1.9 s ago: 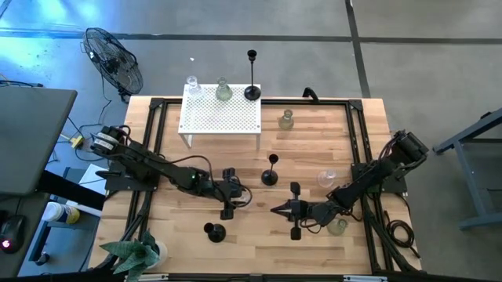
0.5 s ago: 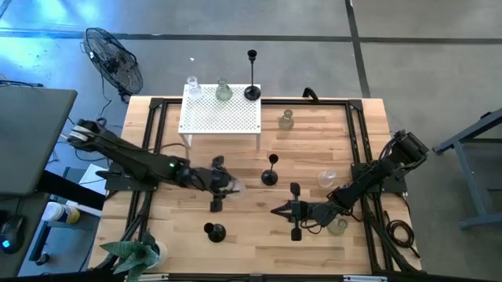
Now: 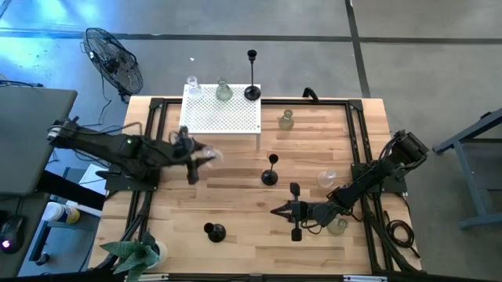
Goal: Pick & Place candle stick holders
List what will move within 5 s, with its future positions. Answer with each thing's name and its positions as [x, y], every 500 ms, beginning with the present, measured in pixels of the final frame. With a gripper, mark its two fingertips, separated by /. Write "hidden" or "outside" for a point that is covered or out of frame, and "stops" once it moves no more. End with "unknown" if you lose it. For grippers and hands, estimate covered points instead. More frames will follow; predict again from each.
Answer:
clear glass candle holder: [212, 156] [198, 125] [192, 110] [191, 104] stops
robot's left gripper: [213, 147]/[215, 155] [201, 115]/[205, 121] [191, 105]/[196, 110] [188, 99]/[194, 103] [191, 98]/[197, 102] [191, 98]/[198, 103] [188, 96]/[196, 103] [185, 94]/[193, 100] [183, 91]/[192, 98] [195, 117]/[198, 122] [215, 164]/[215, 165]
robot's right gripper: [271, 212]/[271, 212] [271, 212]/[271, 212] [271, 212]/[271, 212] [271, 212]/[271, 212] [271, 213]/[271, 213] [271, 213]/[271, 213] [271, 214]/[271, 214] [271, 214]/[271, 214] [271, 214]/[271, 214] [275, 213]/[275, 213] [298, 218]/[298, 218]

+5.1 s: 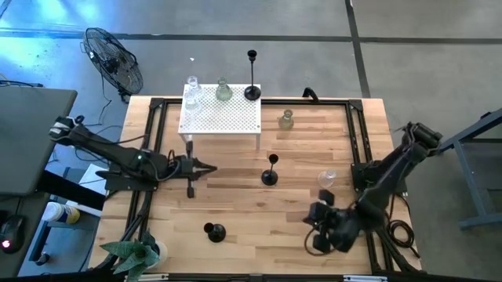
green glass candle holder: hidden [337, 226] [337, 225] [335, 223] hidden hidden hidden hidden hidden hidden [251, 207]
robot's left gripper: [217, 167]/[217, 168] [222, 171]/[222, 172] [222, 171]/[222, 172] [222, 171]/[222, 172] [222, 171]/[222, 172] [221, 171]/[221, 172] [221, 171]/[221, 172] [221, 171]/[221, 172] [221, 171]/[221, 172] [221, 171]/[221, 172] [223, 182]/[223, 183]
robot's right gripper: [304, 221]/[304, 221] [343, 231]/[351, 223] [336, 232]/[348, 219] [334, 225]/[345, 213] [333, 224]/[338, 217] [297, 228]/[300, 219] [258, 219]/[259, 210] [250, 209]/[250, 199] [249, 210]/[249, 200] [245, 213]/[246, 198] [260, 224]/[260, 223]

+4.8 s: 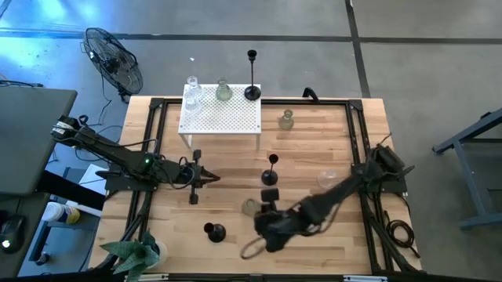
green glass candle holder: [251, 207] [251, 207] [251, 207] [251, 207] [251, 207] [251, 206] [249, 204] [243, 189] [235, 167] [229, 142] [224, 115]
robot's left gripper: [220, 178]/[220, 178] [231, 195]/[231, 196] [242, 199]/[241, 206] [250, 197]/[248, 212] [253, 196]/[252, 211] [254, 198]/[253, 211] [254, 199]/[254, 209] [250, 191]/[250, 201] [238, 161]/[239, 172] [233, 122]/[236, 131] [223, 96]/[228, 103]
robot's right gripper: [256, 219]/[256, 213] [265, 222]/[265, 221] stops

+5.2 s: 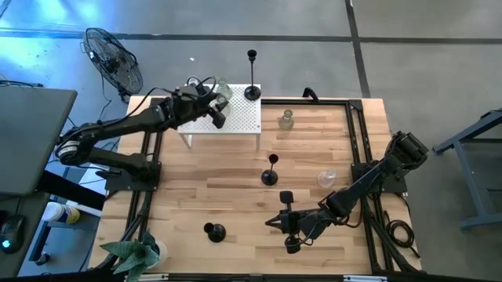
black metal candlestick holder: [270, 171] [270, 171] [270, 171] [270, 171] [270, 171] [270, 171] [270, 171] [269, 171] [264, 171] [257, 128] [255, 102]
robot's left gripper: [221, 94]/[227, 101] [218, 93]/[224, 100] [221, 94]/[227, 100] [219, 91]/[226, 99] [222, 101]/[226, 109] [227, 155]/[228, 156] [225, 161]/[225, 162] stops
robot's right gripper: [266, 223]/[266, 223] [266, 224]/[266, 224] [266, 224]/[266, 224] [266, 224]/[266, 224] [274, 215]/[274, 215] [280, 194]/[280, 193] [273, 171]/[279, 161] [267, 167]/[269, 160] [260, 162]/[260, 161] [253, 116]/[253, 116] [251, 88]/[252, 88]

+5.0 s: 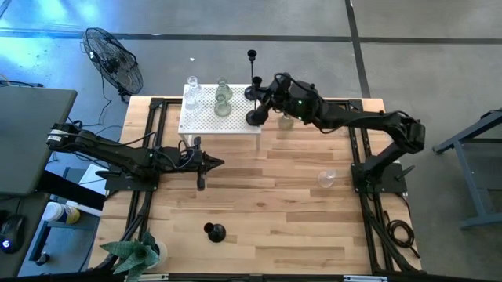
black metal candlestick holder: [255, 102] [255, 98] [254, 95] stops
robot's left gripper: [224, 162]/[224, 162] [224, 162]/[224, 162] [224, 162]/[224, 162] [224, 162]/[224, 162] [224, 162]/[224, 162] [224, 162]/[224, 162] [224, 168]/[224, 168] [218, 186]/[218, 186] [206, 209]/[203, 216] [220, 218]/[216, 231] [220, 224]/[217, 237]
robot's right gripper: [251, 88]/[252, 88] [253, 80]/[253, 80] [253, 77]/[253, 76] [253, 76]/[255, 74] [250, 79]/[257, 72] [253, 83]/[261, 73] [268, 126]/[269, 125] [257, 196]/[257, 195] stops

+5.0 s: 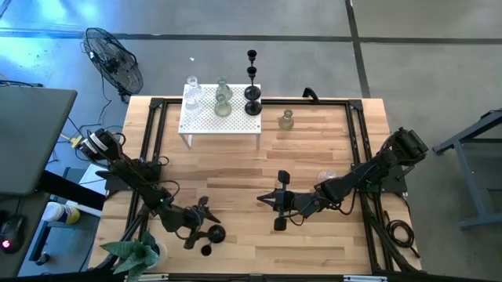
black metal candlestick holder: [213, 239] [216, 231] [221, 222] [227, 213] [232, 204] [241, 174] [248, 169] stops
robot's left gripper: [220, 224]/[217, 237] [213, 218]/[210, 231] [218, 226]/[214, 239] [221, 226]/[219, 234] [238, 204]/[238, 204] [247, 170]/[247, 170] [254, 168]/[254, 168] [253, 166]/[253, 173] [238, 172]/[237, 183] [221, 175]/[222, 181] [221, 175]/[221, 180]
robot's right gripper: [257, 198]/[257, 198] [257, 198]/[257, 198] [257, 198]/[257, 198] [257, 198]/[257, 198] [258, 198]/[258, 198] [259, 196]/[259, 196] [259, 197]/[259, 196] [260, 196]/[260, 196] [265, 189]/[265, 189] [263, 176]/[265, 172] [244, 171]/[250, 159]

